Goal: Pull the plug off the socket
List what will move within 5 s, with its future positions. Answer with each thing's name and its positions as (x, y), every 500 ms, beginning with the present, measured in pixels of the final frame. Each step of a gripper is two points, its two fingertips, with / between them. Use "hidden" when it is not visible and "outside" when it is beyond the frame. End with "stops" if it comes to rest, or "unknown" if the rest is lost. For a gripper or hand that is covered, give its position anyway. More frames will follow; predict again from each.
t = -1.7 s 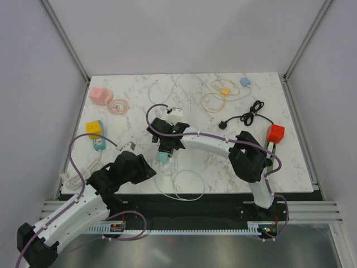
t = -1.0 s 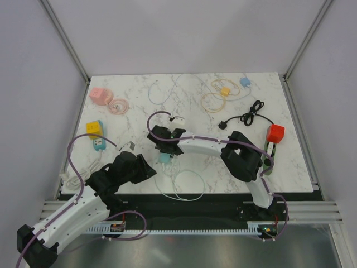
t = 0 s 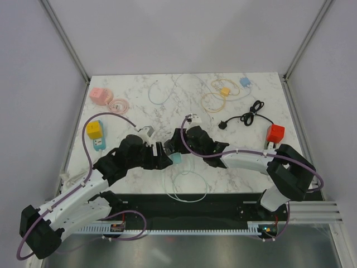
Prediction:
teal charger plug: (176, 158) (175, 158) (173, 157) (169, 161) (166, 161) (164, 156) (162, 154) (160, 152) (167, 153) (174, 153) (176, 153)
black cube socket: (171, 147) (170, 145) (170, 144) (179, 128) (188, 127) (197, 142) (199, 147) (201, 152) stops
robot's left gripper: (159, 161)/(172, 162) (166, 156)/(175, 156) (171, 156)/(174, 156) (168, 153)/(171, 153) (165, 166)/(168, 165) (160, 150)/(164, 149) (158, 150)/(162, 150) (158, 151)/(163, 151) (165, 151)/(169, 151) (173, 150)/(175, 151) (175, 151)/(178, 152)
robot's right gripper: (167, 144)/(179, 143) (166, 140)/(176, 140) (167, 140)/(176, 142) (165, 134)/(175, 137) (180, 107)/(191, 112) (193, 143)/(205, 141) (193, 150)/(206, 147) (192, 149)/(209, 144) (179, 151)/(190, 141) (176, 164)/(179, 156) (174, 162)/(175, 157)

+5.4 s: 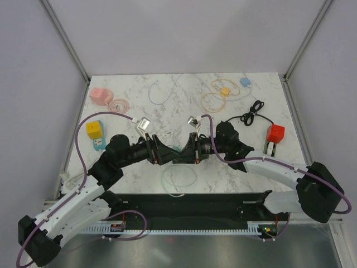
teal charger plug: (176, 151) (191, 170) (172, 138) (211, 84) (217, 92) (214, 95) stops
robot's left gripper: (172, 150)/(180, 153) (162, 149)/(174, 149) (135, 146)/(152, 140) (124, 141)/(140, 137) (151, 138)/(164, 138) (162, 150)/(175, 150) (159, 143)/(173, 141) (169, 154)/(179, 153) (175, 155)/(182, 156) (175, 157)/(182, 158) (181, 161)/(188, 162)
robot's right gripper: (173, 161)/(173, 161) (172, 152)/(172, 152) (168, 109)/(168, 109) (202, 59)/(202, 59) (226, 62)/(226, 62) (219, 76)/(236, 76) (230, 86)/(248, 85) (261, 111)/(279, 117) (267, 125)/(286, 133) (275, 130)/(284, 133) (256, 131)/(256, 131)

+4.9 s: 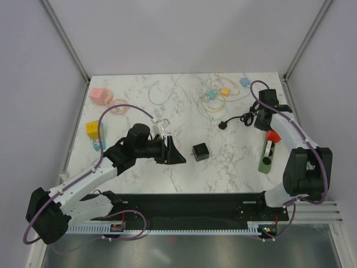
green power strip: (268, 150) (268, 150) (268, 150) (265, 150) (240, 150) (233, 154) (233, 153) (232, 150) (236, 147) (235, 147) (232, 152)
red cube adapter: (273, 134) (271, 134) hidden hidden hidden (239, 136) (239, 136) (239, 134) (241, 130) (240, 132) (238, 135)
white flat plug adapter: (268, 149) (268, 149) (268, 149) (267, 149) (240, 150) (233, 153) (233, 153) hidden (238, 149) (235, 152) (234, 155)
robot's left gripper: (179, 160)/(186, 161) (188, 168)/(194, 170) (187, 167)/(194, 169) (189, 167)/(196, 169) (198, 171)/(204, 173) (223, 174)/(223, 174) (232, 169)/(232, 169) (237, 170)/(237, 170) (228, 174)/(229, 175) (222, 170)/(235, 174) (224, 168)/(237, 173)
robot's right gripper: (262, 129)/(262, 129) (254, 132)/(270, 137) (264, 145)/(278, 150) (264, 148)/(268, 149) (238, 149)/(241, 150) (231, 152)/(235, 153) (231, 153)/(234, 153) (233, 150)/(237, 151) (236, 148)/(239, 148) (235, 152)/(238, 153) (233, 157)/(237, 157)

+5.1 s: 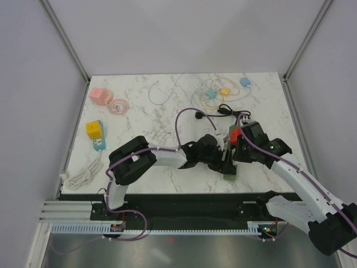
green power strip: (231, 153) (229, 152) (228, 153) (224, 159) (224, 161) (225, 163) (224, 165) (221, 168) stops
red cube adapter: (238, 136) (240, 138) (239, 140) (237, 147) (238, 150) (239, 151) (238, 153) (236, 157) stops
white flat plug adapter: (234, 155) hidden hidden (253, 105) (256, 95) stops
robot's left gripper: (226, 169)/(235, 172) (228, 170)/(232, 170) (224, 170)/(228, 170) (218, 176)/(222, 177) (218, 178)/(222, 179) (218, 179)/(222, 179) (217, 182)/(221, 182) (215, 184)/(219, 185) stops
robot's right gripper: (233, 158)/(237, 158) (235, 158)/(238, 158) (250, 134)/(254, 135) (252, 99)/(255, 101) (255, 96)/(257, 98) (256, 92)/(266, 103) (247, 102)/(261, 112) (233, 130)/(250, 136) (232, 149)/(248, 157) (229, 152)/(242, 159) (228, 152)/(238, 159)

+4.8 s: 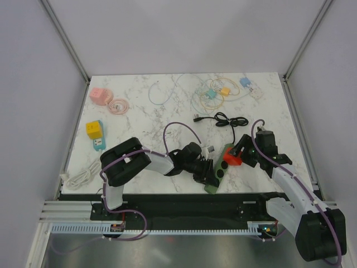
green power strip: (220, 169) (221, 169) (224, 169) (225, 169) (230, 169) (231, 170) (233, 170) (234, 166) (231, 164) (225, 160) (221, 163)
red cube adapter: (233, 156) (234, 156) (235, 156) (237, 155) (240, 155) (241, 156) (243, 156) (246, 152) (245, 151) (244, 142) (257, 127)
robot's left gripper: (214, 185)/(218, 186) (216, 184)/(222, 184) (222, 181)/(227, 181) (224, 180)/(229, 180) (228, 180)/(232, 180) (231, 181)/(234, 180) (232, 180)/(235, 179) (232, 178)/(236, 177) (232, 174)/(237, 174) (223, 169)/(228, 169) (219, 177)/(226, 177)
robot's right gripper: (228, 152)/(239, 159) (229, 152)/(239, 159) (230, 152)/(240, 157) (231, 151)/(242, 156) (236, 151)/(247, 156) (237, 151)/(248, 156) (241, 150)/(252, 156) (242, 149)/(253, 155) (242, 146)/(254, 152) (239, 139)/(251, 143) (248, 126)/(261, 132)

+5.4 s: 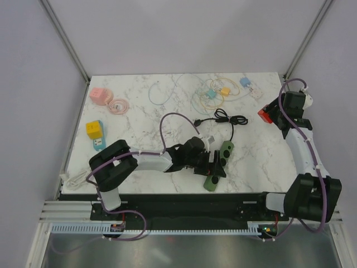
red cube adapter: (267, 114) (259, 106) (254, 104) stops
yellow cube adapter: (94, 130) (94, 130) (94, 130) (94, 130) hidden (94, 130) (94, 130) (95, 130) (105, 128) (128, 127) (141, 130)
blue power strip: (98, 136) (98, 136) (98, 136) (98, 136) (98, 136) (98, 136) (98, 136) (98, 135) (108, 133) (131, 132) (144, 135)
robot's left gripper: (212, 174)/(225, 175) (198, 156)/(211, 161) (173, 165)/(188, 168) (152, 163)/(169, 162) (119, 140)/(137, 133) (90, 129)/(108, 121) (84, 130)/(101, 123) (88, 132)/(102, 127) (93, 131)/(105, 127) (118, 128)/(130, 126) (134, 129)/(145, 127)
robot's right gripper: (265, 108)/(274, 118) (257, 100)/(263, 108) (254, 95)/(263, 107) (250, 97)/(264, 109) (187, 131)/(202, 131) (185, 136)/(198, 131) (183, 139)/(196, 133) (182, 140)/(194, 135) (182, 142)/(196, 137) (167, 148)/(179, 144) (154, 141)/(168, 143)

